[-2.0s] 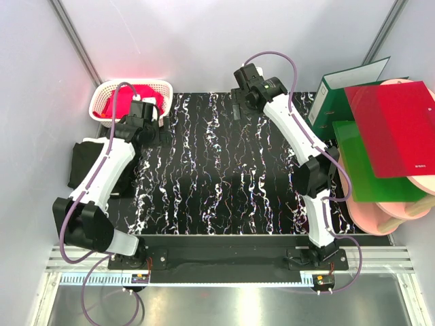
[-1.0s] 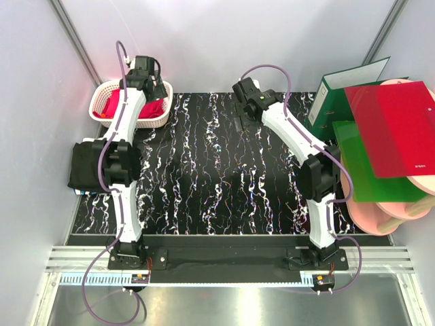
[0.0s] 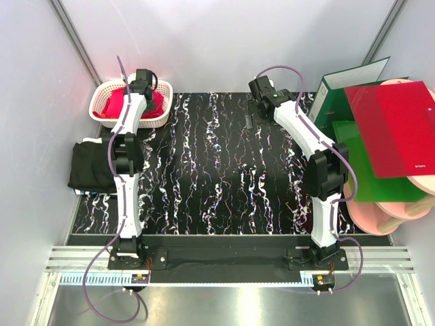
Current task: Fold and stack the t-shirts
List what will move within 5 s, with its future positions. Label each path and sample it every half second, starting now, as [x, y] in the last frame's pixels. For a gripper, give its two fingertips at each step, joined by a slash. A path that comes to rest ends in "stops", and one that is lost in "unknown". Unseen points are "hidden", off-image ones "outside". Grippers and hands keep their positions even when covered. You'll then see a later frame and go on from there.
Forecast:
crimson t-shirt: [132, 103] [132, 103] [132, 103] [133, 103] [133, 103] [133, 104] [133, 104] [132, 92] [161, 111] [196, 152] [206, 170]
robot's left gripper: [139, 115]/[147, 112] [137, 117]/[153, 110] [146, 114]/[146, 114] [125, 68]/[125, 68] [134, 89]/[155, 80] [139, 118]/[158, 111] [153, 117]/[153, 117] [136, 78]/[136, 78] [178, 74]/[178, 74] [198, 121]/[198, 121] [162, 172]/[177, 157]
robot's right gripper: [254, 127]/[276, 124] [253, 129]/[275, 126] [252, 130]/[274, 127] [252, 131]/[274, 128] [252, 130]/[273, 128] [253, 132]/[274, 130] [253, 132]/[274, 129] [250, 133]/[272, 130] [253, 130]/[275, 128] [256, 118]/[279, 117] [238, 125]/[260, 122]

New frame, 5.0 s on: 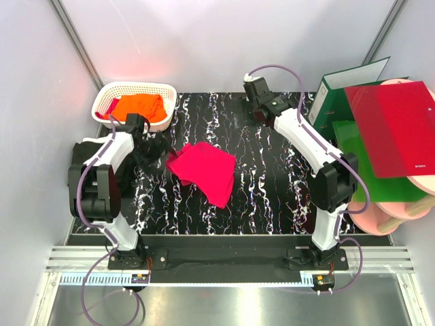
robot's left gripper: [162, 172]/[177, 157] [153, 152]/[171, 139] [122, 159]/[136, 141] [117, 154]/[130, 135] [121, 157]/[133, 138] [124, 160]/[135, 141] [125, 160]/[137, 142] [126, 160]/[138, 141] stops
robot's right gripper: [238, 125]/[259, 122] [202, 170]/[220, 158] [188, 194]/[201, 175] [192, 173]/[192, 173] [190, 164]/[199, 155] [169, 182]/[183, 166] [175, 187]/[187, 176] [189, 167]/[189, 167] [183, 167]/[199, 153] [176, 186]/[191, 172] [187, 176]/[187, 176]

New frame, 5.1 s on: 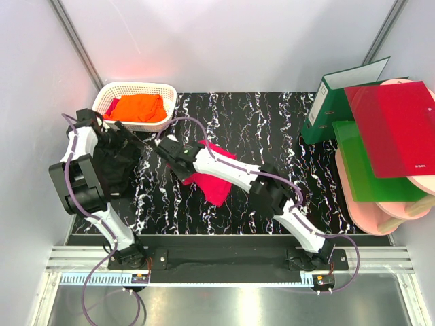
crimson t-shirt: [207, 170] [209, 167] [211, 166] [211, 166] [210, 165] [206, 161] [217, 150] [249, 138] [251, 138] [227, 143] [217, 147]
robot's left gripper: [130, 160]/[142, 142] [130, 161]/[142, 143] [132, 163]/[145, 146] [136, 164]/[148, 147] [137, 164]/[150, 147] [138, 163]/[151, 147] [156, 171]/[171, 157] [195, 161]/[212, 153] [233, 151]/[233, 151] [198, 156]/[198, 156] [201, 165]/[201, 164]
robot's right gripper: [187, 175]/[187, 175] [185, 177]/[196, 168] [183, 179]/[195, 169] [186, 174]/[198, 165] [198, 167]/[198, 167] [207, 135]/[207, 135] [259, 111]/[259, 111] [266, 117]/[280, 109] [268, 112]/[288, 106] [240, 140]/[261, 132] [206, 146]/[226, 139]

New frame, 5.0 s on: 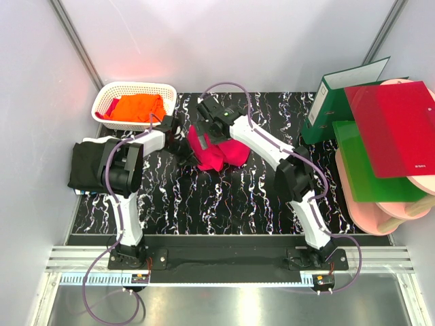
crimson t-shirt: [217, 147] [220, 144] [222, 148] [222, 150] [222, 152] [222, 154] [218, 158] [212, 165] [206, 171] [203, 174] [203, 174]
robot's left gripper: [201, 164]/[201, 164] [201, 165]/[201, 165] [201, 168]/[201, 167] [200, 170]/[200, 170] [195, 172]/[196, 172] [192, 172]/[192, 172] [174, 176]/[174, 176] [160, 180]/[160, 180] [128, 184]/[142, 166] [145, 171]/[161, 156] [156, 174]/[173, 160]
robot's right gripper: [208, 147]/[227, 139] [224, 154]/[224, 154] [230, 153]/[230, 153] [235, 157]/[235, 157] [241, 157]/[250, 154] [257, 151]/[257, 151] [270, 164]/[270, 164] [270, 171]/[271, 171] [270, 174]/[288, 167] [260, 156]/[281, 151] [246, 169]/[260, 167]

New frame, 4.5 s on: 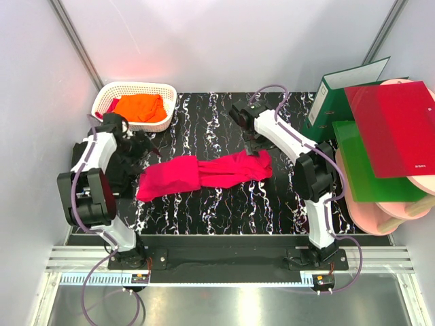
crimson t-shirt: [203, 174] [203, 174] [204, 174] [205, 173] [217, 164] [217, 164] [218, 164] [220, 163] [221, 163] [220, 161] [217, 145]
robot's left gripper: [145, 171]/[161, 156] [156, 174]/[173, 160] [159, 177]/[177, 164] [159, 177]/[177, 164] [179, 156]/[199, 151] [195, 155]/[214, 161] [190, 169]/[206, 177] [194, 173]/[212, 181] [208, 175]/[216, 179] [192, 165]/[192, 165] [150, 118]/[150, 118]
robot's right gripper: [260, 156]/[281, 151] [246, 169]/[260, 167] [249, 175]/[258, 173] [254, 162]/[254, 162] [254, 133]/[254, 133] [253, 137]/[253, 137] [256, 137]/[256, 137] [264, 135]/[264, 135] [266, 137]/[266, 137] [265, 137]/[265, 137] [268, 110]/[268, 110]

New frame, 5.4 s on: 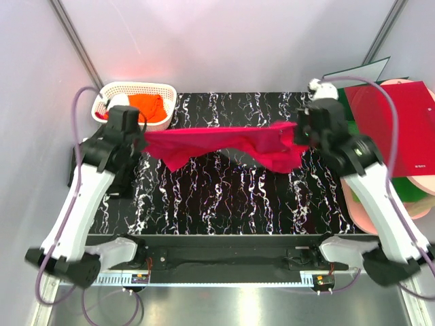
crimson t-shirt: [226, 145] [206, 186] [211, 206] [210, 197] [208, 183] [208, 178] [207, 186] [206, 193] stops
robot's left gripper: [137, 139]/[137, 139] [92, 153]/[92, 153] [150, 154]/[150, 154] [154, 139]/[154, 139] [147, 126]/[148, 126] [142, 144]/[142, 144] [132, 157]/[132, 157] [121, 168]/[141, 167] [115, 154]/[138, 150] [130, 159]/[152, 157] [150, 162]/[150, 162]
robot's right gripper: [297, 129]/[297, 129] [326, 157]/[326, 157] [302, 160]/[302, 160] [265, 137]/[265, 137] [255, 114]/[255, 114] [265, 120]/[265, 120] [262, 146]/[262, 146] [264, 172]/[264, 172] [252, 182]/[272, 182] [254, 173]/[274, 172] [259, 169]/[259, 169]

